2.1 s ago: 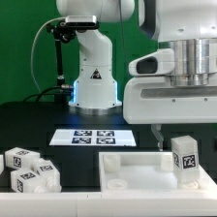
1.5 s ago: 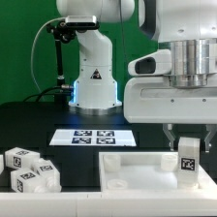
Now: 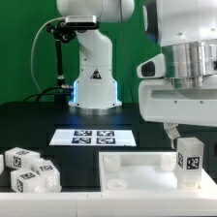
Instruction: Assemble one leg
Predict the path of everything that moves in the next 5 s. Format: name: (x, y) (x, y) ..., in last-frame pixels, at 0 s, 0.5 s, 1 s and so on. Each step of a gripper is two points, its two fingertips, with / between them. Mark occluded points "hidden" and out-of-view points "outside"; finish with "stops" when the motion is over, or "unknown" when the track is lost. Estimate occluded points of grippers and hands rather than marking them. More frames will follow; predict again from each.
gripper: (182, 149)/outside (169, 152)/(212, 152) (175, 154)/(202, 153) (179, 153)/(197, 154) (183, 151)/(193, 155) (176, 150)/(202, 157) (172, 151)/(214, 155) (181, 149)/outside (187, 150)/(206, 153) (188, 150)/(201, 155) (183, 148)/(206, 158)

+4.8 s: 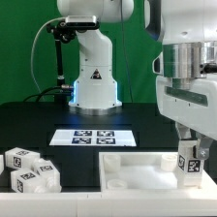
gripper: (190, 150)/(199, 155) (173, 149)/(212, 156) (170, 153)/(214, 155) (177, 155)/(207, 157) (183, 154)/(198, 158) (186, 154)/(193, 159) (175, 153)/(212, 160) (169, 159)/(211, 160) (181, 159)/(200, 161) (187, 157)/(199, 162) (191, 158)/(198, 164)

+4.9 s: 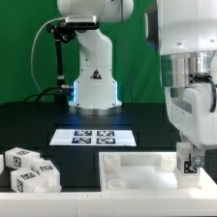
white square tabletop: (153, 176) (153, 176) (153, 176) (153, 176) (153, 176) (153, 176) (153, 176) (153, 176) (152, 175) (152, 174) (153, 171)
gripper: (192, 158)/(197, 164) (178, 155)/(212, 162) (171, 157)/(214, 160) (179, 157)/(204, 161) (181, 155)/(198, 162) (193, 155)/(195, 163) (188, 153)/(206, 164) (181, 154)/(215, 162) (173, 158)/(209, 161) (176, 158)/(196, 161) (180, 160)/(184, 161)

